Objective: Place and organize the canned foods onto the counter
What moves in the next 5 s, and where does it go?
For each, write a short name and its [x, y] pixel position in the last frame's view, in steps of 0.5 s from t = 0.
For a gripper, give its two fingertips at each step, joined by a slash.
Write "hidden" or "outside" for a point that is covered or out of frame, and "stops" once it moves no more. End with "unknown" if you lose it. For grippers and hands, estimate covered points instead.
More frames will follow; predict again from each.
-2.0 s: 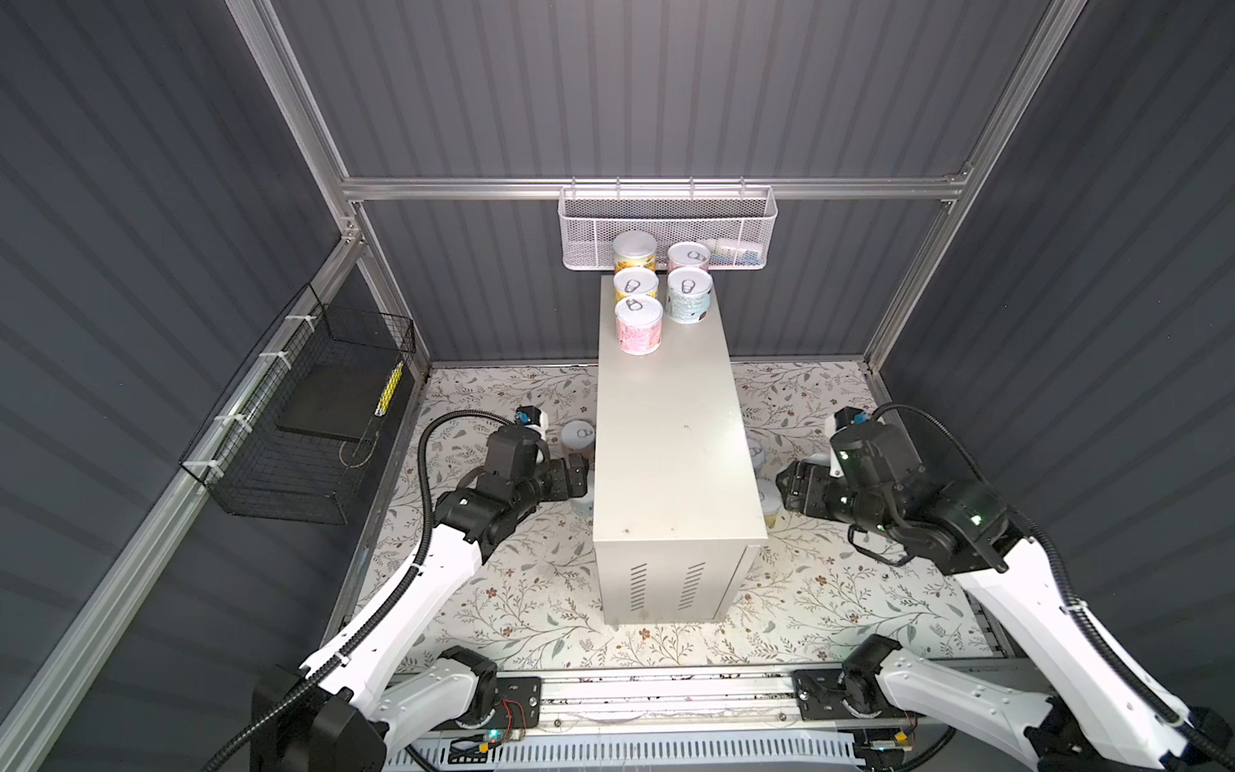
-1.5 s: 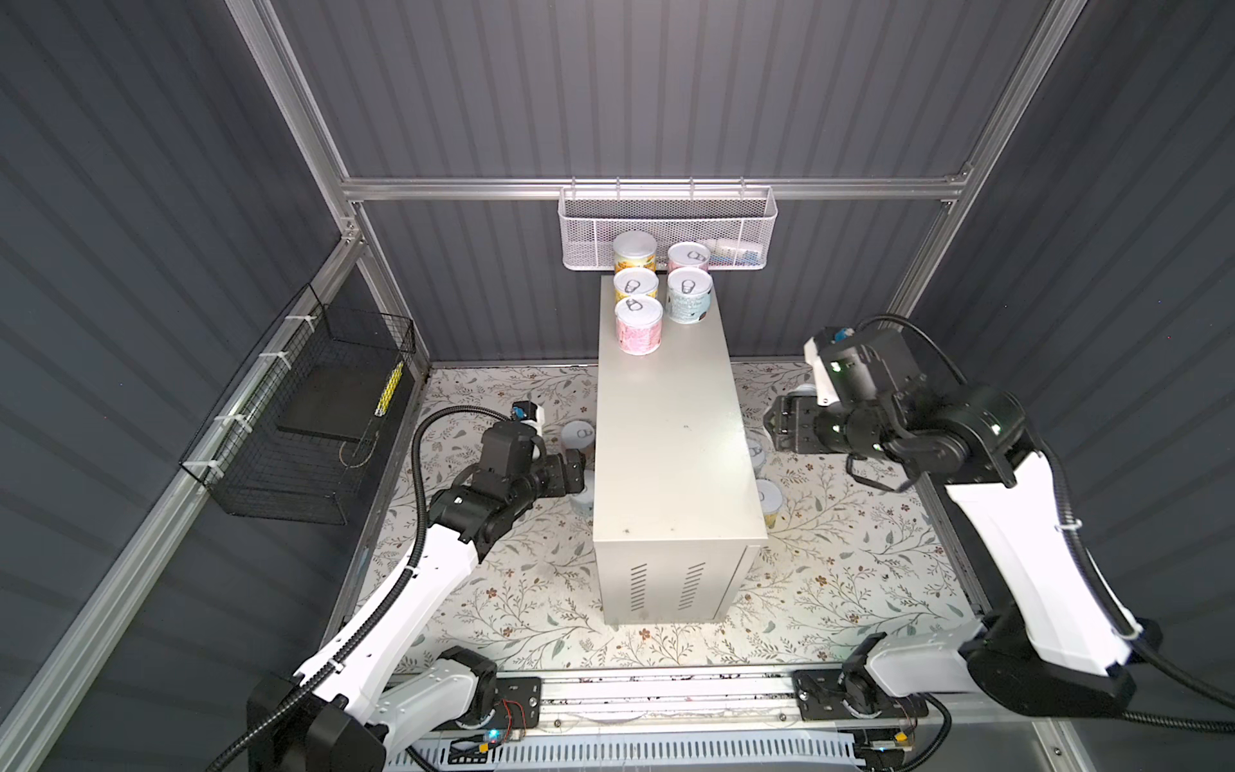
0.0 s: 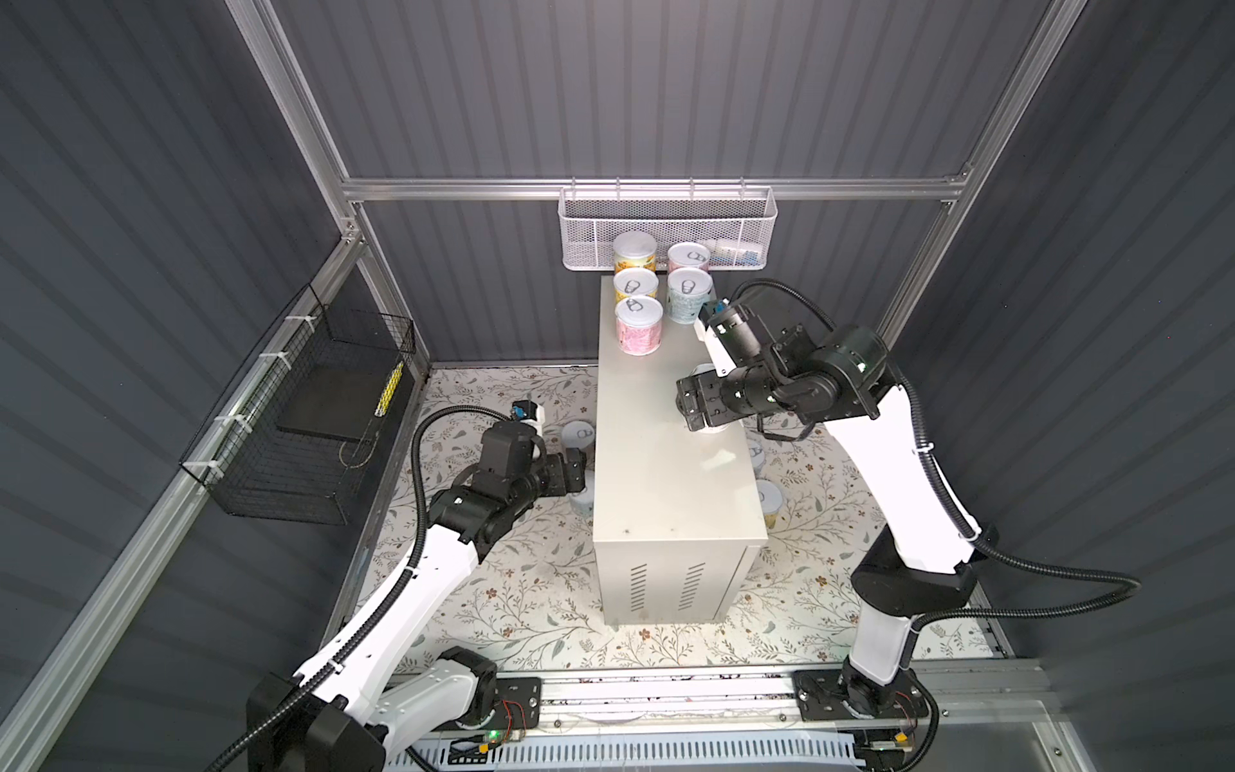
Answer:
green-yellow labelled can: [708, 390] [704, 396] [706, 394] [702, 378] [697, 351] [693, 337] [690, 327] stops
robot's right gripper: [676, 402]/[727, 387] [696, 391]/[741, 380] [698, 421]/[733, 413] [691, 389]/[724, 384] [690, 364]/[721, 361] [684, 352]/[714, 351] [682, 344]/[710, 343] [678, 340]/[710, 340] [702, 349]/[740, 350] [776, 417]/[820, 427] [782, 462]/[827, 480]

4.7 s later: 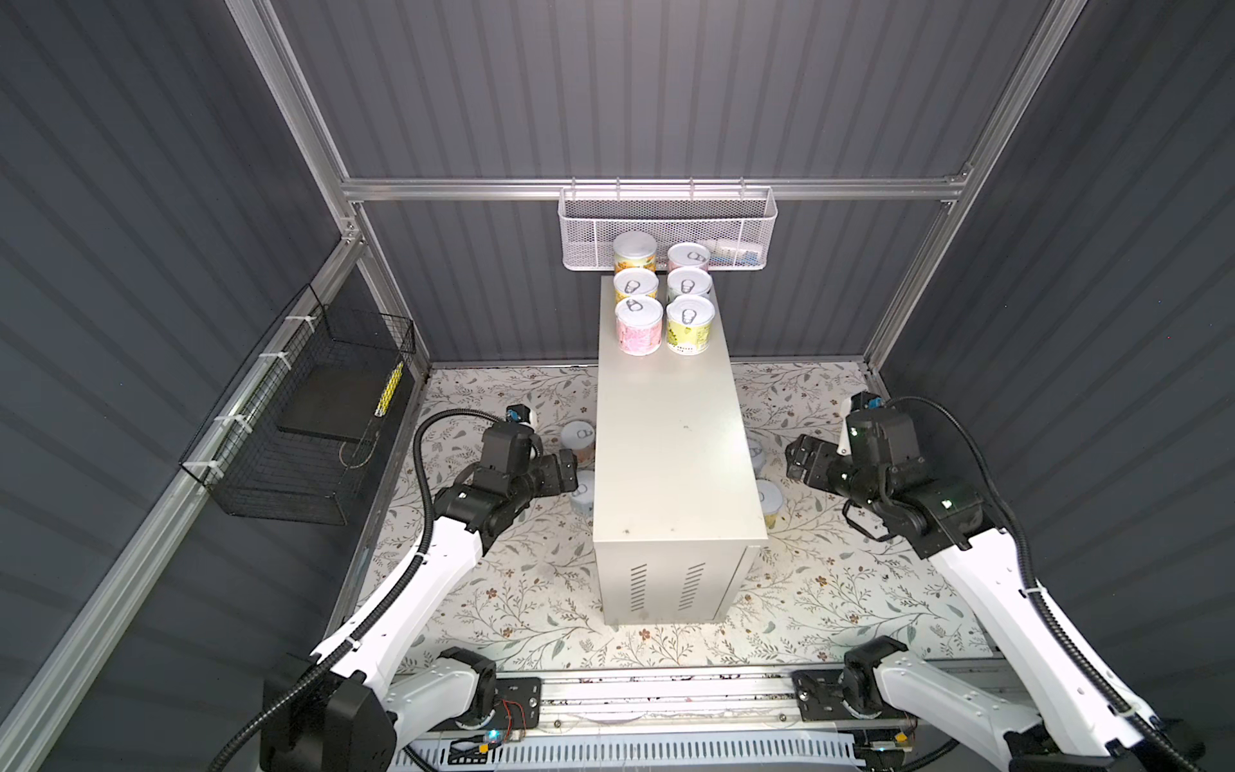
robot's left gripper: [526, 465]/[574, 459] [536, 485]/[582, 480] [553, 499]/[596, 494] [561, 510]/[604, 506] [561, 507]/[603, 504] [557, 499]/[598, 495] [552, 491]/[593, 486] [550, 481]/[589, 477] [550, 477]/[583, 472] [548, 483]/[584, 479] [530, 433]/[570, 430]
robot's right gripper: [787, 445]/[834, 460] [776, 457]/[820, 475] [770, 455]/[813, 473] [769, 446]/[811, 465] [768, 440]/[811, 460] [765, 438]/[809, 458] [765, 450]/[809, 469] [761, 445]/[804, 465] [755, 446]/[798, 465] [748, 439]/[790, 456] [748, 441]/[790, 458]

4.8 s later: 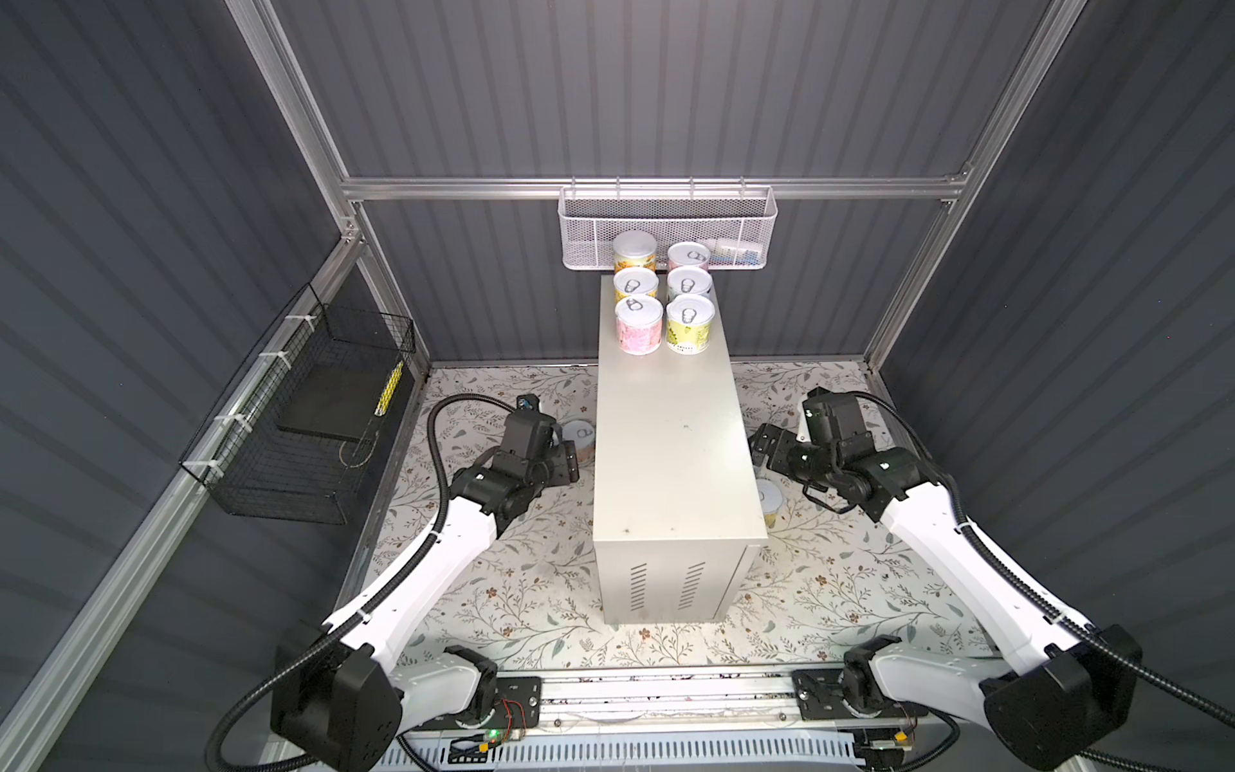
light blue labelled can: hidden [546, 400] [562, 380] [587, 370] [616, 373] [635, 381] [639, 382] [639, 382] [639, 382] [638, 382] [644, 372]
robot's left gripper: [534, 458]/[573, 454] [529, 407]/[571, 405] [545, 386]/[590, 390] [565, 369]/[611, 379] [602, 368]/[648, 385] [615, 371]/[660, 390] [614, 374]/[658, 393] [613, 367]/[664, 390] [608, 368]/[664, 394] [611, 393]/[652, 412] [618, 384]/[655, 400]
robot's right gripper: [747, 440]/[789, 457] [752, 444]/[795, 460] [759, 451]/[802, 468] [765, 450]/[808, 467] stops

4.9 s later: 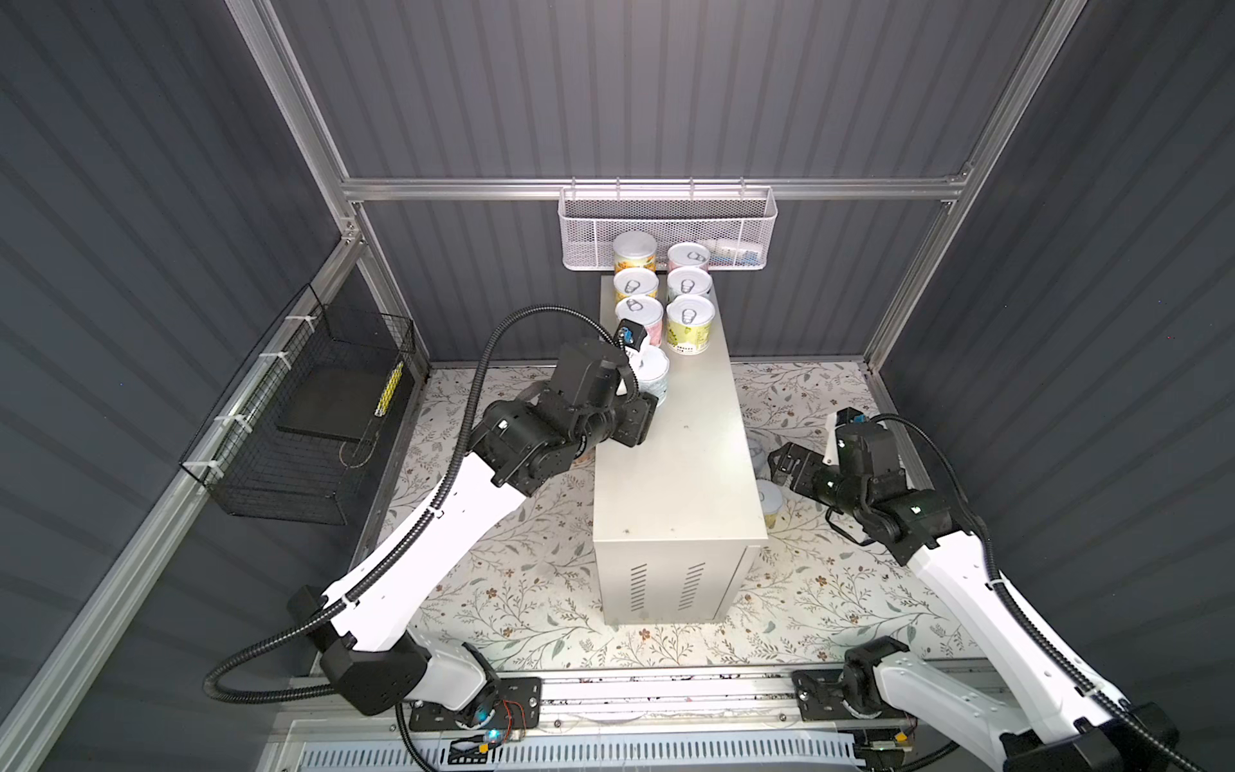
robot's left gripper: [617, 385]/[654, 401] [603, 376]/[645, 391] [605, 371]/[647, 386] [571, 392]/[625, 410] [514, 435]/[570, 443] [517, 465]/[564, 458] [540, 475]/[583, 466] stops
robot's right gripper: [771, 453]/[814, 471] [770, 452]/[812, 469] [768, 452]/[811, 470] [769, 457]/[812, 474] [773, 471]/[817, 489] [765, 482]/[809, 500] [752, 489]/[795, 505] [741, 488]/[783, 502] stops

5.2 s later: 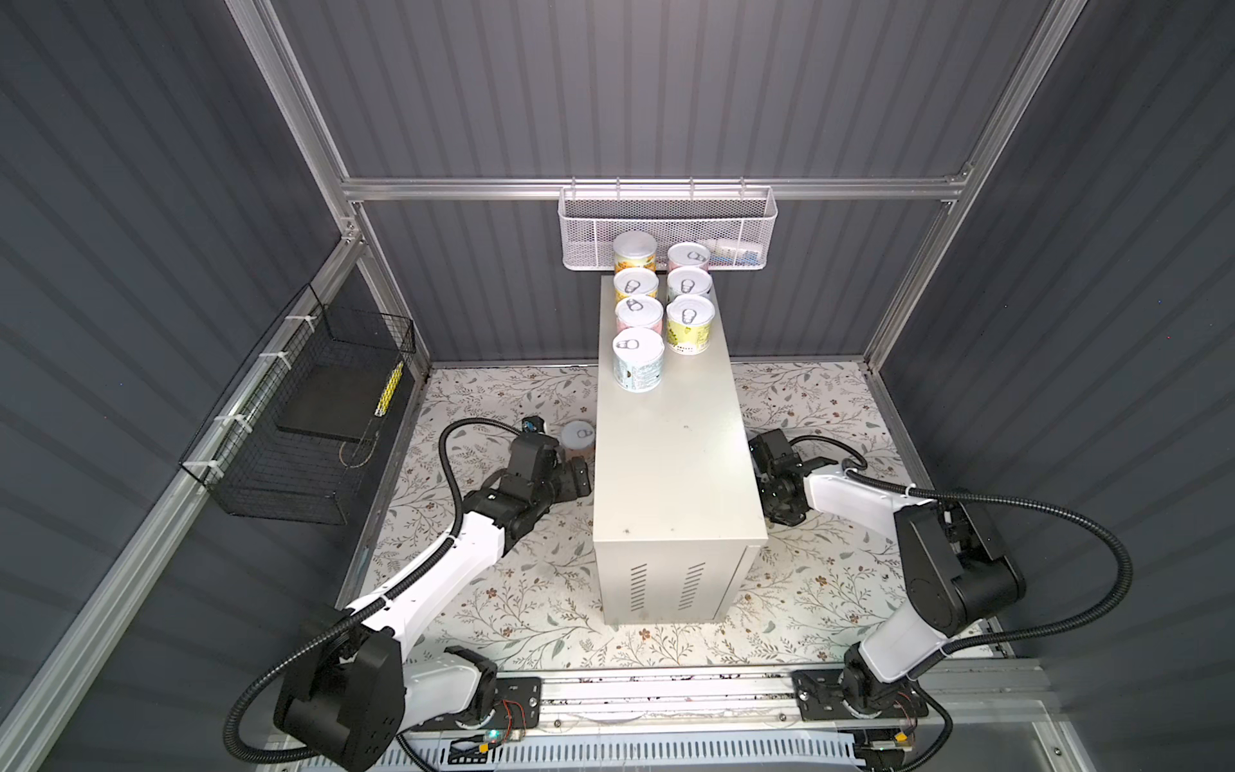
yellow labelled can: hidden hidden [813, 444] [815, 389] [761, 384] [716, 380] [707, 379] [704, 380] [705, 382] [705, 382] [697, 370]
robot's right gripper: [740, 496]/[773, 504] [750, 491]/[785, 501] [786, 438]/[827, 447] [776, 386]/[821, 388] [707, 376]/[749, 367] [684, 395]/[724, 382] [679, 392]/[718, 379] [674, 394]/[718, 379] [678, 394]/[726, 376] [693, 414]/[734, 400] [683, 397]/[712, 388]

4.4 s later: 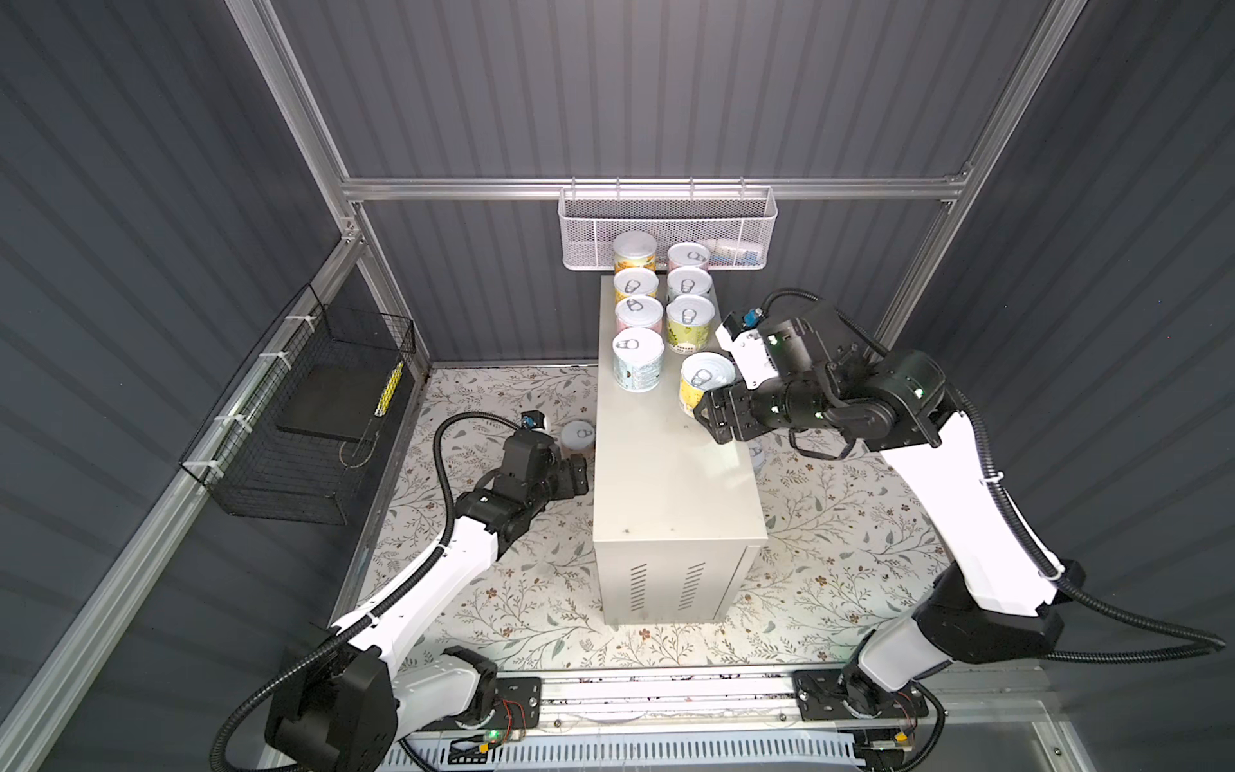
yellow labelled can: [706, 384] [699, 372] [691, 361] stops
robot's left gripper: [541, 467]/[584, 463] [541, 469]/[585, 465] [540, 469]/[584, 464] [539, 469]/[583, 465] [536, 459]/[582, 453] [554, 441]/[597, 435] [555, 446]/[597, 440] [558, 448]/[596, 443] [560, 444]/[591, 439] [550, 455]/[583, 450] [533, 438]/[569, 432]
robot's right gripper: [693, 410]/[737, 395] [687, 400]/[716, 391] [684, 381]/[714, 374] [687, 376]/[719, 369] [694, 396]/[730, 385] [719, 390]/[764, 384] [739, 405]/[787, 410] [734, 401]/[780, 406] [730, 402]/[775, 406] [731, 403]/[775, 408] [756, 419]/[801, 431]

